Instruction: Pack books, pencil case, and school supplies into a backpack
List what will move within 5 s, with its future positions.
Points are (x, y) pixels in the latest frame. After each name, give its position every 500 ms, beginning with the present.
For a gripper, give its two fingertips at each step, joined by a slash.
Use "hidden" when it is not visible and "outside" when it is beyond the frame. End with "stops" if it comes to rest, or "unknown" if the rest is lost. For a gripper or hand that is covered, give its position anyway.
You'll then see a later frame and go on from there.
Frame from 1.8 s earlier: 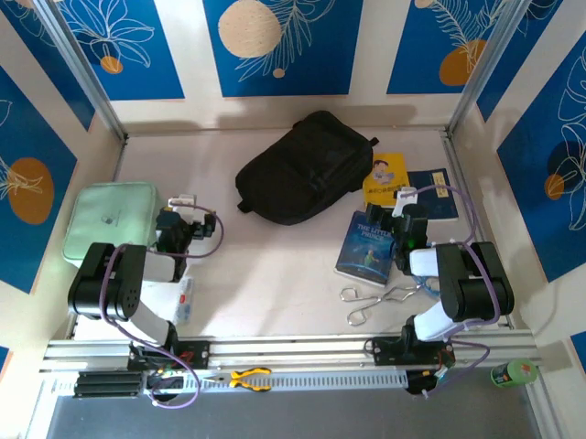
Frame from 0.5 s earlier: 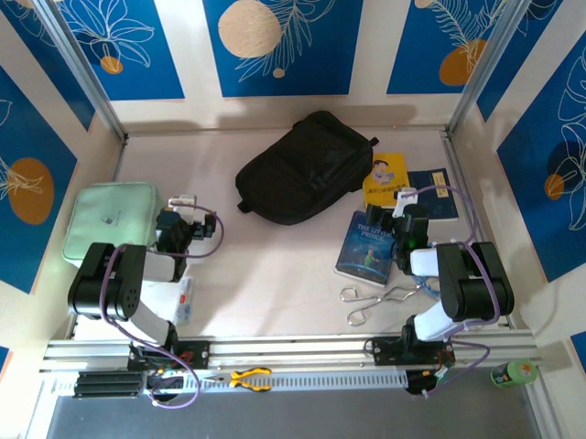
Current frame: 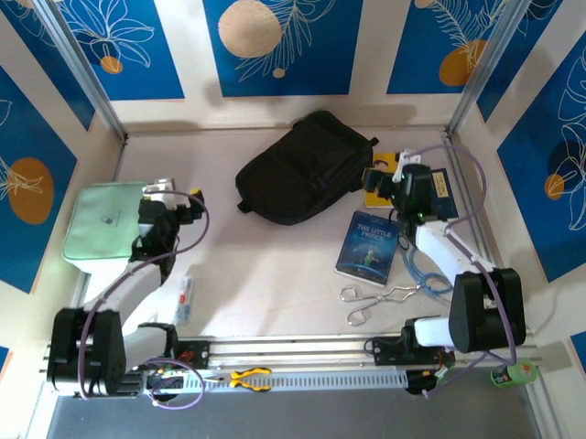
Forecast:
black backpack: (305, 168) (305, 168) (305, 168) (295, 197) (291, 210) (284, 211) (269, 203) (262, 199) stops
robot's left gripper: (127, 208)/(161, 195) (141, 204)/(174, 190) (148, 206)/(181, 193) (157, 205)/(189, 193) (217, 197)/(246, 196) (233, 217)/(256, 215) (198, 210)/(221, 206) (234, 207)/(251, 203) (264, 214)/(270, 212) stops
robot's right gripper: (381, 169)/(412, 177) (312, 160)/(337, 167) (260, 177)/(283, 181) (255, 229)/(277, 227) (309, 199)/(333, 206) (340, 222)/(347, 226) (317, 213)/(321, 216) (312, 217)/(316, 219) stops

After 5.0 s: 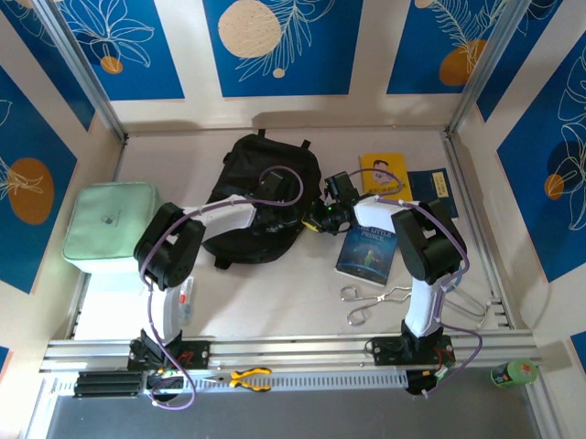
black backpack: (263, 199) (262, 199) (262, 199) (262, 199) (260, 198) (261, 194) (264, 192) (272, 191) (271, 188) (271, 181) (282, 179)
robot's left gripper: (263, 210)/(269, 208) (266, 207)/(267, 207) (262, 208)/(262, 208) (254, 214)/(255, 214) (238, 220)/(238, 220) (221, 224)/(222, 224) (254, 213)/(255, 213) (272, 210)/(272, 210) (245, 214)/(246, 214) (216, 218)/(217, 218) (269, 202)/(269, 202)
robot's right gripper: (311, 219)/(313, 221) (311, 220)/(313, 221) (311, 220)/(313, 221) (311, 221)/(313, 222) (310, 221)/(311, 222) (315, 208)/(317, 210) (307, 208)/(319, 221) (310, 210)/(321, 227) (313, 218)/(315, 221) (321, 207)/(323, 209) (335, 197)/(347, 211)

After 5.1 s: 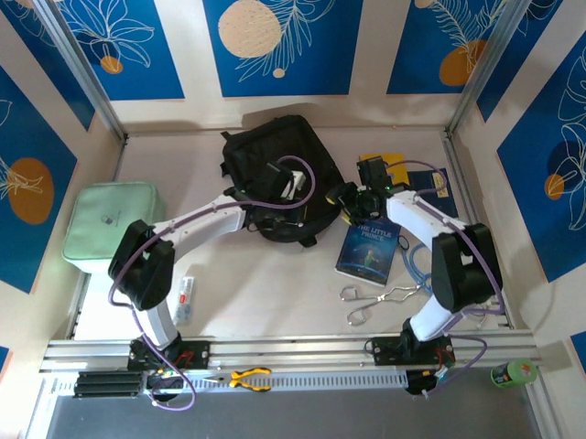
black backpack: (285, 179) (285, 179) (285, 180) (285, 180) (285, 180) (286, 180) (283, 179) (268, 175) (263, 174) stops
blue Little Prince book: (367, 248) (367, 248) (367, 248) (367, 248) (367, 248) (367, 248) (367, 248) (367, 248) (367, 248) (359, 245) (345, 241)
robot's left gripper: (276, 200)/(276, 201) (274, 210)/(275, 210) (258, 218)/(259, 219) (235, 221)/(236, 221) (228, 218)/(229, 218) (219, 203)/(220, 203) (208, 190)/(215, 191) (162, 184)/(197, 180) (210, 189)/(243, 187) (278, 200)/(308, 204) (268, 198)/(295, 202)
robot's right gripper: (338, 198)/(350, 213) (323, 216)/(335, 232) (323, 218)/(326, 221) (323, 219)/(325, 222) (324, 219)/(326, 221) (327, 217)/(329, 219) (321, 216)/(323, 217) (269, 210)/(280, 217) (336, 208)/(355, 222) (360, 228)/(379, 242) (337, 223)/(354, 237)

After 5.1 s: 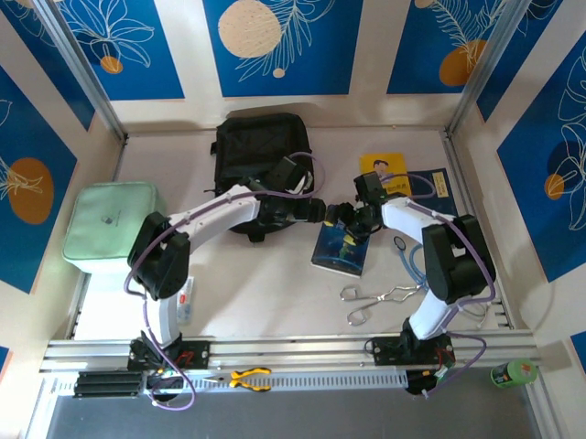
blue Little Prince book: (342, 241) (342, 241) (342, 241) (342, 241) (343, 240) (346, 236) (349, 233) (338, 219) (308, 200) (292, 197) (285, 191)
robot's left gripper: (269, 200)/(295, 204) (298, 212)/(318, 220) (294, 215)/(309, 224) (295, 216)/(309, 225) (295, 217)/(310, 226) (296, 218)/(310, 227) (289, 212)/(307, 223) (243, 178)/(275, 176) (251, 190)/(273, 178) (262, 177)/(270, 169) (259, 187)/(263, 185)
robot's right gripper: (336, 221)/(353, 235) (373, 233)/(387, 244) (372, 247)/(379, 252) (368, 247)/(376, 252) (368, 246)/(374, 251) (367, 243)/(372, 246) (369, 243)/(369, 244) (364, 210)/(365, 210) (326, 193)/(326, 193) (319, 191)/(319, 191) (323, 194)/(323, 194)

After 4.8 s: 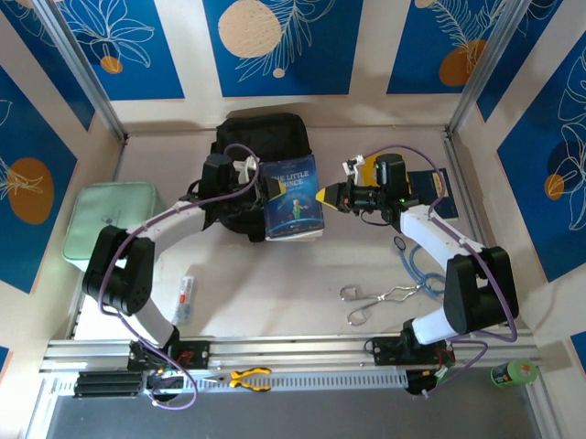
black backpack: (264, 174) (264, 174) (264, 174) (264, 174) (264, 174) (264, 174) (266, 178) (272, 190) stops
blue Little Prince book: (291, 198) (275, 180) (258, 161) (254, 152) (258, 155) (282, 169) (323, 179) (354, 181) (368, 187) (377, 192) (377, 192)
robot's left gripper: (258, 186)/(266, 180) (253, 184)/(255, 183) (217, 155)/(219, 152) (210, 146)/(211, 143) (209, 148)/(210, 145) (190, 193)/(211, 175) (230, 211)/(253, 207) (267, 221)/(290, 226) (285, 209)/(298, 218) (293, 211)/(300, 216) (296, 214)/(299, 216)
robot's right gripper: (322, 192)/(323, 192) (324, 186)/(334, 196) (304, 164)/(313, 187) (283, 147)/(285, 171) (285, 153)/(285, 154) (315, 165)/(316, 167) (346, 181)/(348, 183) (376, 182)/(378, 184) (397, 191)/(398, 193) (400, 196)/(401, 198) (399, 197)/(400, 199)

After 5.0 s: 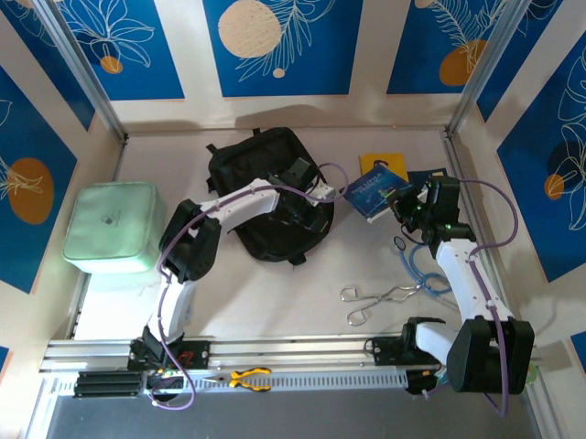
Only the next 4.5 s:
black backpack: (273, 193) (274, 193) (276, 194) (278, 194) (277, 194) (262, 190) (269, 196) (268, 200) (266, 206) (265, 209)
blue Little Prince book: (377, 192) (379, 195) (343, 207) (309, 206) (277, 190) (262, 186) (269, 198) (271, 205) hidden hidden
robot's left gripper: (296, 214)/(299, 216) (288, 196)/(288, 196) (279, 159)/(280, 160) (283, 155)/(283, 155) (281, 151)/(281, 151) (278, 154)/(279, 154) (271, 155)/(271, 155) (269, 171)/(270, 171) (248, 187)/(273, 197) (228, 184)/(261, 191)
robot's right gripper: (399, 197)/(400, 199) (403, 200)/(404, 203) (375, 206)/(376, 208) (337, 204)/(338, 206) (309, 191)/(310, 192) (290, 182)/(291, 184) (301, 189)/(310, 202) (335, 193)/(346, 207) (367, 178)/(381, 193) (370, 172)/(384, 186)

